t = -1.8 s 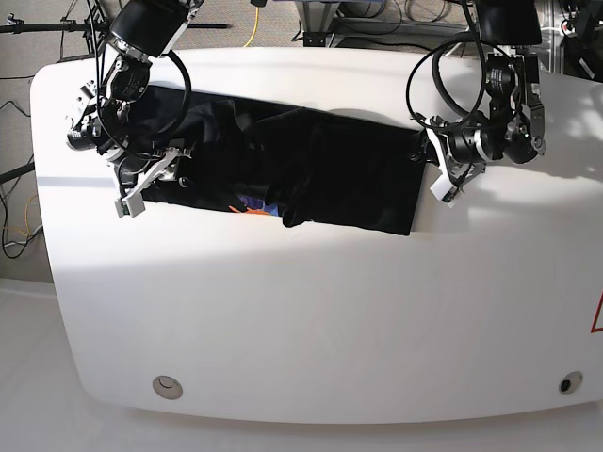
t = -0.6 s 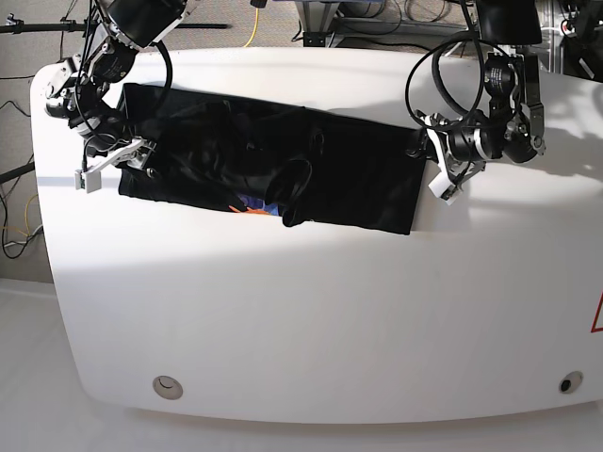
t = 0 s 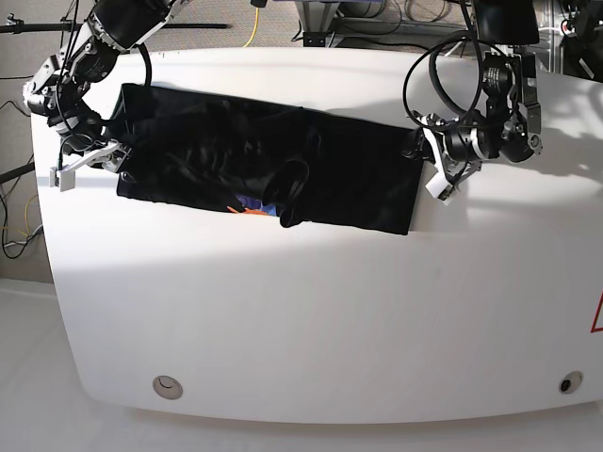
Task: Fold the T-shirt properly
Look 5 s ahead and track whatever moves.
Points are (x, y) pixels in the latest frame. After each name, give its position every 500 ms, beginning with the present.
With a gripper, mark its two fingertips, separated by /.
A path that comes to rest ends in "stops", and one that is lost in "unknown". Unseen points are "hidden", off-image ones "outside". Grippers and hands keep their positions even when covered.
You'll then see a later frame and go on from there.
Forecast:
black T-shirt with colorful print: (268, 159) (255, 161) (257, 161) (259, 160) (259, 160) (259, 160) (259, 160) (260, 160) (260, 160) (265, 163) (260, 161)
robot's left gripper: (402, 152)/(400, 151) (389, 150)/(388, 149) (398, 151)/(396, 150) stops
robot's right gripper: (136, 180)/(107, 169) (128, 169)/(102, 157) (113, 172)/(90, 160) (129, 174)/(107, 160) (123, 166)/(102, 153) (122, 164)/(103, 151) (131, 165)/(112, 151) (146, 166)/(126, 155) (145, 163)/(125, 152) (182, 161)/(165, 157) (162, 149)/(159, 149)

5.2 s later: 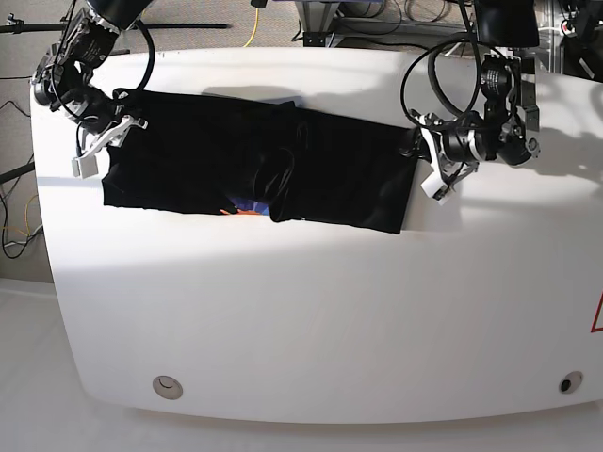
black T-shirt with colorful print: (258, 160) (276, 168) (289, 170) (299, 172) (320, 177) (336, 178) (341, 177) (346, 177) (349, 177) stops
robot's right gripper: (155, 156)/(152, 156) (177, 172)/(174, 173) (217, 172)/(214, 173) (236, 176)/(233, 177) (282, 189)/(279, 190) (321, 182)/(318, 184) (328, 181)/(325, 183) (344, 177)/(341, 179) (364, 173)/(361, 176) (379, 172)/(376, 175) (387, 169)/(367, 189)

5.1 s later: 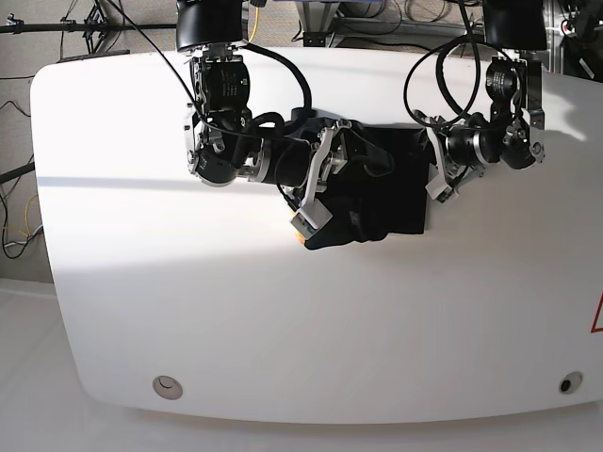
robot's left gripper: (405, 154)/(405, 153) (403, 153)/(402, 152) (411, 157)/(410, 157) (422, 161)/(421, 160) (450, 176)/(450, 176) (484, 162)/(483, 161) (470, 151)/(470, 151) (444, 154)/(444, 154) (438, 145)/(437, 144) (397, 91)/(396, 90) (380, 105)/(380, 104)
robot's right gripper: (388, 169)/(368, 189) (398, 165)/(378, 187) (426, 155)/(405, 175) (425, 157)/(404, 180) (420, 184)/(401, 209) (384, 213)/(362, 231) (365, 198)/(343, 213) (365, 179)/(355, 189) (369, 199)/(351, 213) (366, 197)/(350, 207) (357, 202)/(346, 211)

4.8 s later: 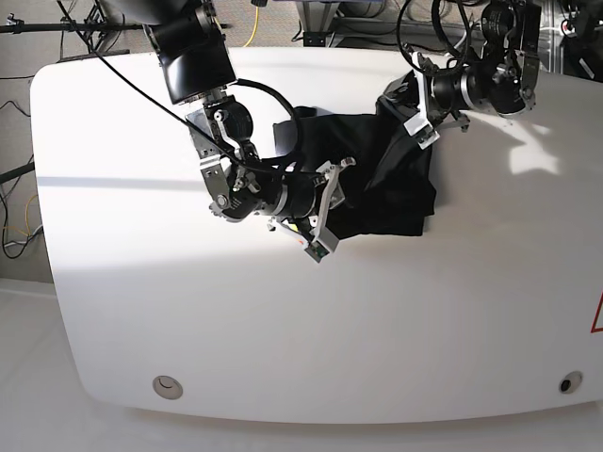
black T-shirt with colorful print: (356, 173) (351, 175) (348, 176) (347, 177) (339, 178) (342, 165) (338, 167) (337, 169) stops
robot's left gripper: (389, 96)/(389, 95) (382, 138)/(381, 137) (406, 119)/(405, 118) (399, 114)/(398, 114) (413, 162)/(413, 162) (420, 182)/(420, 182) (388, 176)/(387, 176) (409, 177)/(409, 177) (420, 186)/(420, 186) (405, 176)/(405, 175) (403, 149)/(402, 148)
robot's right gripper: (361, 199)/(347, 209) (331, 212)/(331, 212) (342, 217)/(342, 217) (346, 223)/(346, 223) (297, 221)/(296, 221) (304, 189)/(304, 189) (300, 206)/(300, 206) (299, 218)/(299, 218) (301, 233)/(300, 233) (298, 231)/(298, 231) (304, 207)/(303, 207)

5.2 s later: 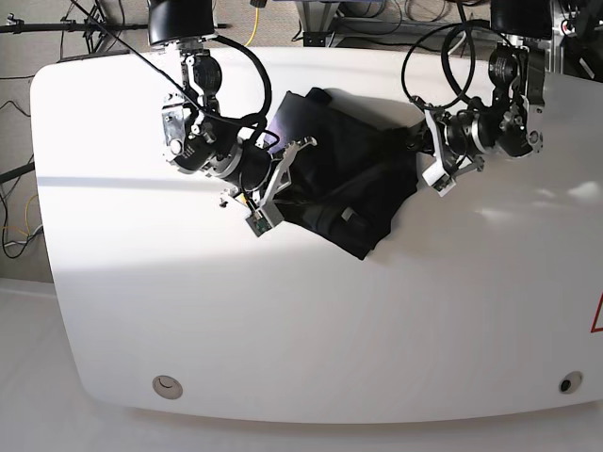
black T-shirt with colorful print: (335, 171) (335, 172) (335, 174) (327, 181) (325, 183) (325, 183) (321, 188) (316, 197) stops
robot's left gripper: (404, 144)/(404, 144) (397, 147)/(396, 147) (383, 146)/(383, 146) (401, 169)/(401, 169) (401, 179)/(401, 179) (417, 199)/(417, 198) (413, 200)/(413, 199) (440, 215)/(440, 215) (369, 177)/(368, 177) (369, 155)/(368, 154) (372, 153)/(372, 152)
robot's right gripper: (307, 200)/(307, 200) (306, 193)/(306, 193) (308, 202)/(308, 202) (288, 201)/(288, 201) (297, 196)/(297, 196) (305, 180)/(305, 180) (304, 202)/(304, 202) (299, 213)/(298, 213) (305, 248)/(304, 248) (289, 236)/(288, 236) (291, 238)/(291, 238)

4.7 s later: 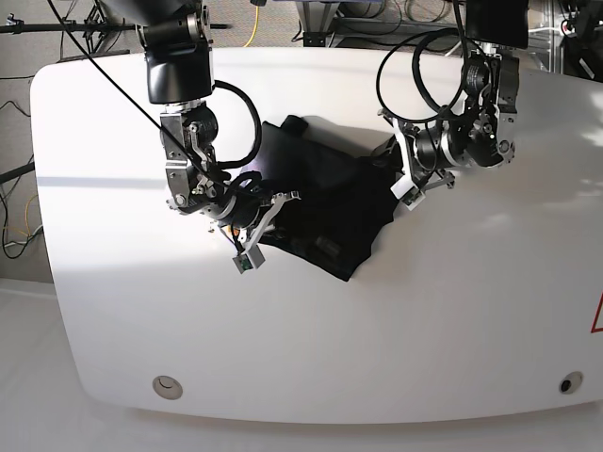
black T-shirt with colorful print: (315, 196) (312, 194) (313, 187) (313, 177) (311, 176) (325, 176) (340, 176) (339, 177) (334, 176) (329, 174) (325, 173)
robot's left gripper: (372, 163)/(372, 163) (375, 159)/(375, 158) (367, 169)/(367, 169) (361, 171)/(361, 171) (363, 178)/(363, 178) (383, 190)/(383, 190) (382, 200)/(382, 200) (388, 190)/(387, 190) (378, 191)/(378, 190) (373, 178)/(373, 177) (374, 174)/(374, 173)
robot's right gripper: (289, 234)/(289, 234) (286, 233)/(286, 233) (284, 216)/(283, 216) (292, 198)/(292, 198) (279, 193)/(278, 193) (292, 180)/(292, 180) (316, 185)/(316, 185) (309, 224)/(309, 224) (307, 237)/(307, 238) stops

